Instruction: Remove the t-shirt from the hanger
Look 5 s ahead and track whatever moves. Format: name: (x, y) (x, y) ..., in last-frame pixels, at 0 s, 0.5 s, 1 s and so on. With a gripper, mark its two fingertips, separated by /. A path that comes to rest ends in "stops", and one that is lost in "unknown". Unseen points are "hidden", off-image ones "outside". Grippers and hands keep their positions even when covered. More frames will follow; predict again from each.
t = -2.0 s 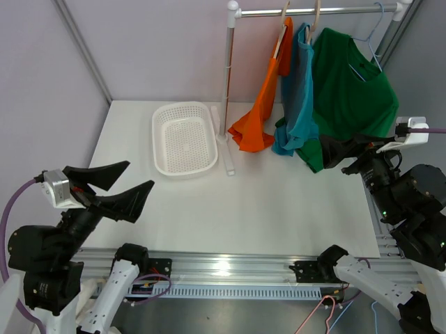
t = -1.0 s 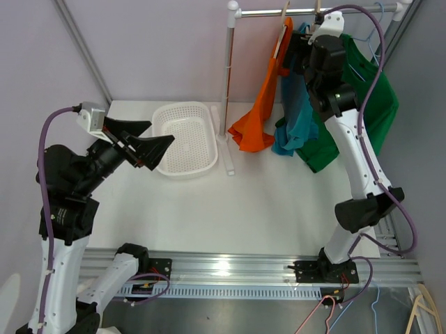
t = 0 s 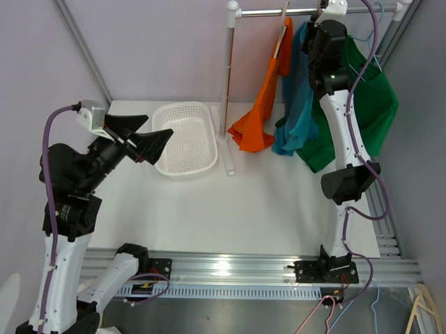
teal t-shirt: (297, 97) (299, 96) (302, 104) (295, 134) (293, 145) (294, 145) (294, 143) (293, 146) (291, 156) (292, 154) (290, 152)
beige plastic hanger: (310, 40) (314, 38) hidden hidden hidden hidden hidden hidden hidden (328, 107) (335, 128)
robot's left gripper: (149, 115)/(172, 128) (150, 116)/(174, 128) (168, 110)/(195, 124) (235, 146)/(258, 173) (257, 151)/(279, 178) (221, 146)/(244, 174) (260, 165)/(278, 191) (265, 165)/(265, 165) (256, 213)/(256, 213) (271, 165)/(271, 165) (281, 170)/(281, 170)
robot's right gripper: (311, 32)/(314, 33) (314, 25)/(314, 25) (332, 33)/(332, 33) (329, 77)/(329, 77) (329, 78)/(329, 78) (323, 77)/(323, 77) (320, 77)/(320, 77) (326, 75)/(326, 75) (361, 68)/(361, 68) (333, 82)/(333, 82) (334, 84)/(334, 84)

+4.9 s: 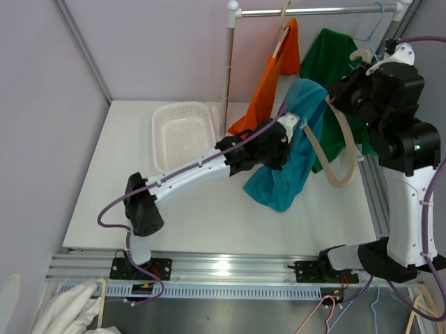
teal t-shirt: (291, 150) (284, 168) (276, 177) (272, 179) (207, 142) (181, 105) (183, 93) (192, 123) (191, 133) stops
beige plastic hanger: (334, 124) (343, 159) (350, 184) (330, 156) (326, 98) (313, 73) (305, 56) (305, 55) (306, 59) stops
robot's left gripper: (285, 161)/(285, 161) (248, 183)/(248, 183) (252, 146)/(252, 146) (257, 160)/(257, 160) (175, 50)/(175, 50) outside (164, 1)/(164, 1) (182, 117)/(182, 117) (169, 105)/(190, 93) (183, 77)/(212, 72) (194, 72)/(223, 71)
robot's right gripper: (331, 86)/(331, 86) (342, 107)/(342, 107) (346, 135)/(346, 135) (330, 118)/(330, 118) (332, 62)/(332, 62) (308, 44)/(308, 44) (306, 25)/(306, 25) (299, 29)/(301, 29) (317, 37)/(337, 40) (360, 34)/(381, 39) (370, 31)/(389, 35)

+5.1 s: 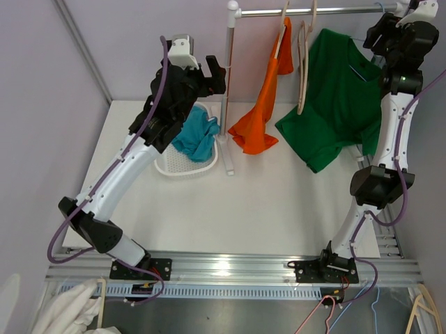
green t-shirt: (339, 102) (335, 97) (330, 99) (329, 95) (306, 144) (297, 170) (299, 169) (298, 169) (298, 174) (289, 179) (289, 179)
blue wire hanger: (365, 50) (364, 50) (360, 53) (358, 48) (335, 102) (335, 129) (333, 132) (333, 132) (330, 137) (330, 144) (339, 109)
robot's left gripper: (195, 71)/(224, 70) (199, 73)/(227, 73) (199, 73)/(228, 73) (201, 69)/(231, 72) (240, 123)/(268, 142) (261, 173)/(283, 203) (279, 171)/(299, 198) (286, 189)/(286, 189) (277, 216)/(277, 216) (290, 152)/(290, 152) (295, 163)/(295, 163)
robot's right gripper: (370, 31)/(388, 34) (371, 35)/(371, 35) (366, 35)/(366, 35) (367, 23)/(367, 23) (339, 86)/(339, 86) (354, 115)/(354, 115) (351, 115)/(351, 115) (354, 110)/(354, 110) (352, 106)/(352, 106) (340, 112)/(340, 112) (353, 73)/(353, 73)

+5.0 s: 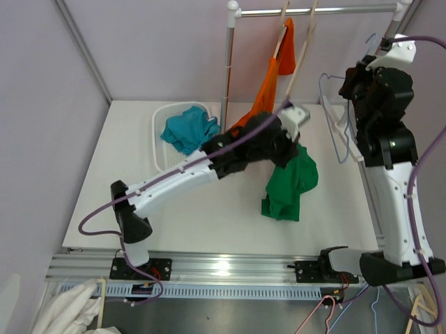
green t-shirt: (289, 179) (216, 106) (185, 93) (180, 99) (188, 119) (188, 123) stops
orange t-shirt: (263, 101) (259, 91) (262, 94) (263, 100) stops
blue wire hanger: (340, 106) (335, 72) (333, 59) (332, 54) (332, 53) (330, 56) (332, 56) (338, 56) (344, 56) (348, 58) (349, 58)
robot's left gripper: (297, 151)/(297, 151) (192, 9)/(192, 9) outside (177, 18)/(177, 18) (182, 97)/(182, 97) (172, 121)/(188, 108) (175, 76)/(198, 80) (200, 82)/(222, 91) (238, 72)/(256, 83) (259, 82)/(276, 95) (263, 84)/(279, 98)
robot's right gripper: (351, 70)/(351, 70) (343, 36)/(343, 36) (336, 26)/(336, 26) (336, 28)/(340, 28) (337, 37)/(353, 38) (336, 13)/(357, 12) (281, 41)/(294, 42) (263, 43)/(276, 44) (260, 49)/(274, 50) (259, 50)/(274, 50) (272, 41)/(289, 42)

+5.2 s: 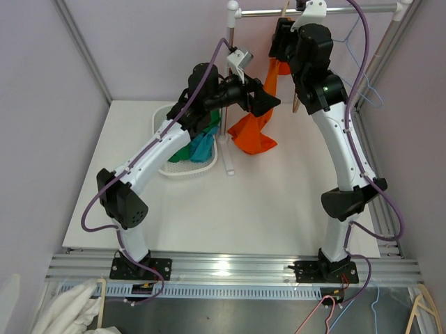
orange t-shirt: (263, 99) (265, 98) (268, 96) (274, 104) (274, 135) (257, 162) (255, 167) (254, 168) (255, 167) (256, 165) (247, 164)
beige plastic hanger: (280, 43) (282, 43) (284, 46) (288, 61) (287, 98) (279, 121) hidden hidden hidden (265, 128) (277, 142)
blue wire hanger: (350, 58) (344, 56) (346, 57) (346, 56) (340, 54) (345, 53) (346, 55) (345, 57) (343, 57) (342, 56) (338, 54)
robot's left gripper: (264, 87)/(280, 101) (264, 88)/(281, 102) (264, 90)/(281, 105) (256, 88)/(274, 107) (256, 124)/(274, 147) (209, 157)/(228, 183) (222, 178)/(240, 204) (242, 184)/(242, 184) (232, 197)/(232, 197) (250, 204)/(250, 204) (232, 137)/(232, 137)
robot's right gripper: (274, 37)/(291, 37) (281, 32)/(288, 32) (283, 28)/(283, 28) (290, 48)/(290, 48) (291, 82)/(291, 82) (281, 101)/(281, 101) (272, 94)/(272, 94) (268, 90)/(268, 90) (297, 75)/(297, 75) (280, 80)/(280, 80) (271, 111)/(271, 111)

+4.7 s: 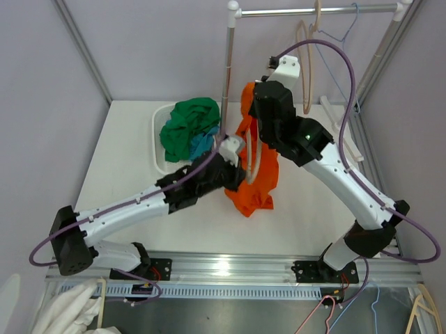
green t-shirt: (188, 125) (188, 125) (188, 125) (188, 125) (188, 126) (189, 129) (190, 134) stops
orange t-shirt: (254, 159) (243, 167) (227, 112) (190, 98) (192, 119) (195, 140) (189, 151) stops
beige plastic hanger: (256, 131) (287, 147) (291, 134) (279, 104) (273, 90) (271, 82) (276, 79) (277, 71) (271, 60) stops
robot's left gripper: (247, 173)/(247, 173) (224, 132)/(224, 132) (199, 33)/(199, 33) outside (169, 38)/(169, 38) (200, 125)/(200, 125) (191, 148)/(195, 147) (173, 110)/(195, 104) (155, 105)/(180, 99) (138, 99)/(165, 94) (132, 101)/(160, 97)
robot's right gripper: (261, 94)/(261, 94) (287, 107)/(287, 107) (295, 95)/(295, 95) (285, 68)/(285, 68) (278, 60)/(278, 60) (276, 49)/(276, 49) (281, 52)/(281, 52) (284, 43)/(284, 43) (277, 26)/(277, 26) (269, 34)/(272, 34) (266, 39)/(298, 38)

